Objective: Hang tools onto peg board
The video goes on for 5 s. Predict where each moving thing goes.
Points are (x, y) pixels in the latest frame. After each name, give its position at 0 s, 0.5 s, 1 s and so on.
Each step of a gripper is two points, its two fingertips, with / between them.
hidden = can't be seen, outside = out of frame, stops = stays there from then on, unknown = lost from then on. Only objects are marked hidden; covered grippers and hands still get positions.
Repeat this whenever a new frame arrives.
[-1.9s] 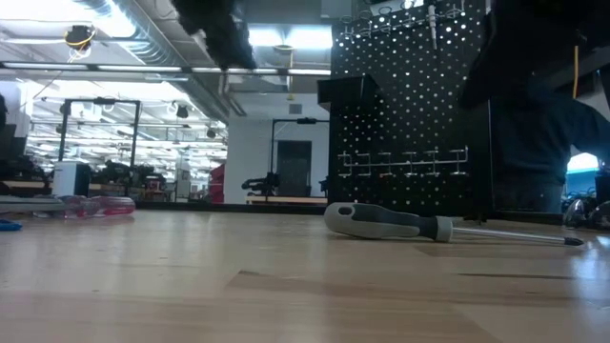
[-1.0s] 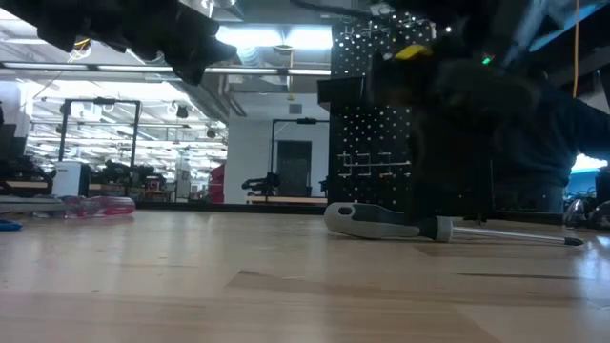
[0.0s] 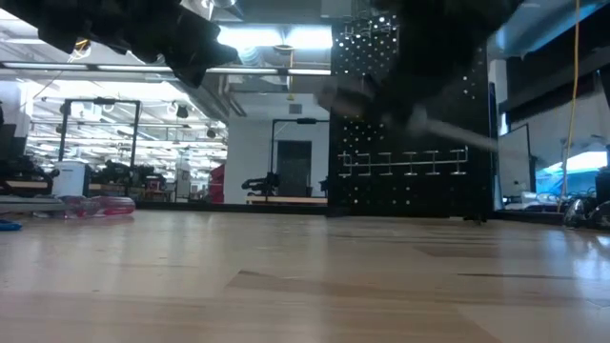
gray and black screwdriver: (419, 121) (456, 15) hidden hidden hidden hidden (455, 8) (453, 13) stops
robot's left gripper: (232, 56)/(216, 37) (232, 57)/(216, 38) (232, 57)/(216, 38) (233, 58)/(218, 39) (233, 58)/(218, 40) (231, 63)/(216, 46) (232, 62)/(217, 45) (234, 62)/(219, 45) (234, 63)/(220, 46) (232, 68)/(218, 51) (197, 122)/(193, 108)
robot's right gripper: (360, 103)/(361, 107) outside outside outside outside outside outside outside outside outside outside

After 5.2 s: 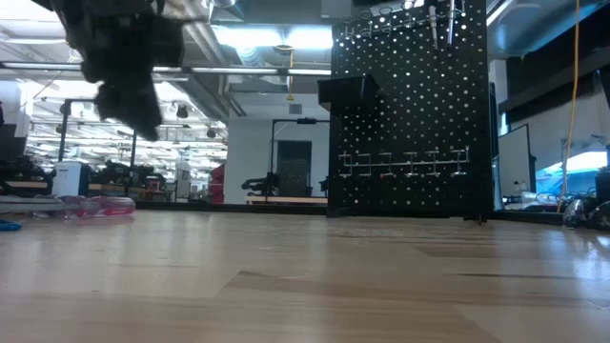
clear red-handled screwdriver: (74, 206) (76, 206) (78, 206) (80, 207) (86, 207) (95, 206) (134, 163) (193, 91) (247, 28) hidden (335, 4)
robot's left gripper: (158, 138)/(161, 124) (100, 158)/(112, 154) (89, 178)/(106, 179) (95, 199)/(114, 199) (107, 214)/(125, 212) (114, 213)/(121, 213) (157, 190)/(162, 188) (234, 92)/(239, 88) outside outside outside
robot's right gripper: outside (319, 77)/(321, 76) (311, 107)/(313, 102) (306, 101)/(309, 96) (305, 103)/(308, 98) (305, 104)/(310, 101) (319, 88)/(326, 86) (352, 25)/(355, 32) outside/(462, 10) (445, 15)/(454, 33) (434, 2)/(447, 21)

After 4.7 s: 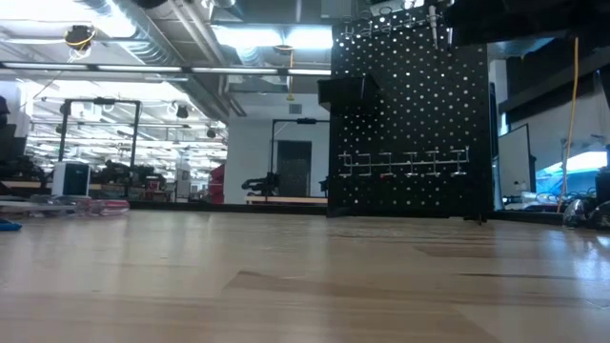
clear red-handled screwdriver: hidden (335, 4) (347, 5) (347, 11) (345, 8) (343, 5) hidden hidden (352, 11) (352, 18) (351, 19)
robot's right gripper: (438, 3)/(450, 24) (425, 11)/(440, 27) (435, 34)/(446, 44) (440, 41)/(451, 43) (439, 46)/(451, 46) stops

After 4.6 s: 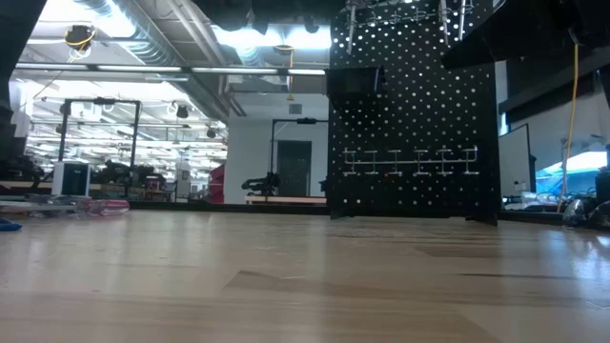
robot's left gripper: outside outside outside outside (341, 0)/outside outside outside (223, 13)/outside (184, 95)/(192, 85) (121, 141)/(129, 140) (27, 122)/(31, 117)
robot's right gripper: (440, 46)/(451, 48) (441, 49)/(452, 51) (443, 54)/(453, 55) (442, 51)/(452, 53) (441, 49)/(452, 50) (441, 49)/(452, 50) (442, 50)/(452, 52) (440, 48)/(451, 50) (437, 45)/(448, 55) (434, 36)/(443, 52) (429, 30)/(438, 39)

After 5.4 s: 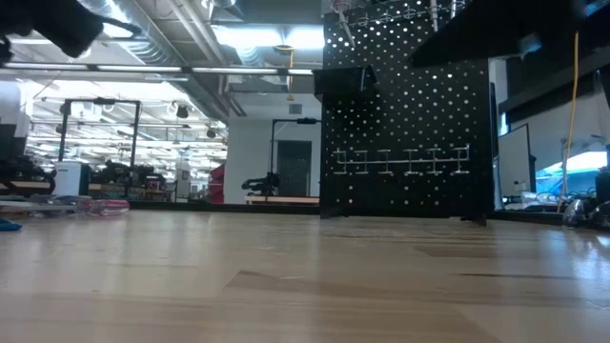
blue and black screwdriver: (24, 204) (24, 204) (27, 205) (27, 203) (25, 142) (72, 89) (153, 63) (213, 49) (239, 52) (249, 57) (254, 67)
robot's left gripper: outside outside outside outside outside (55, 112)/(49, 108) (171, 90)/(153, 91) (234, 71)/(217, 84) (252, 76)/(236, 91) (264, 64)/(249, 80) (265, 61)/(247, 81)
robot's right gripper: (405, 46)/(416, 39) (385, 78)/(395, 66) (384, 80)/(394, 67) (383, 82)/(393, 70) (384, 86)/(393, 75) (384, 88)/(395, 81) (358, 61)/(370, 69) (293, 26)/(307, 48) (247, 6)/(262, 49) (230, 27)/(242, 61) (240, 57)/(242, 62)

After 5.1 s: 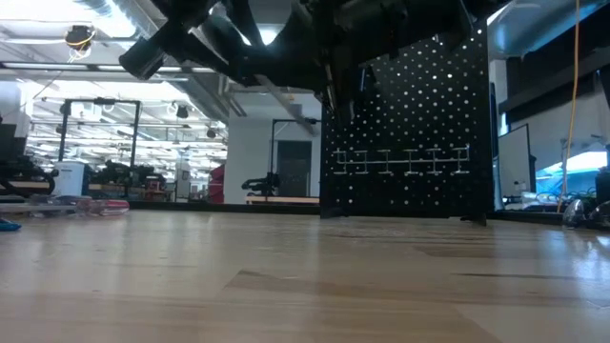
blue and black screwdriver: (254, 69) (256, 62) (316, 34) (403, 9) (442, 5) (404, 7) (387, 7) (369, 13) (356, 12) (353, 4) (354, 5)
robot's left gripper: (267, 60)/(247, 81) (257, 39)/(243, 60) (226, 25)/(217, 45) (208, 30)/(205, 27) outside outside outside outside outside outside outside
robot's right gripper: (240, 57)/(243, 62) (246, 54)/(248, 58) (295, 27)/(297, 31) outside outside outside outside outside outside outside outside

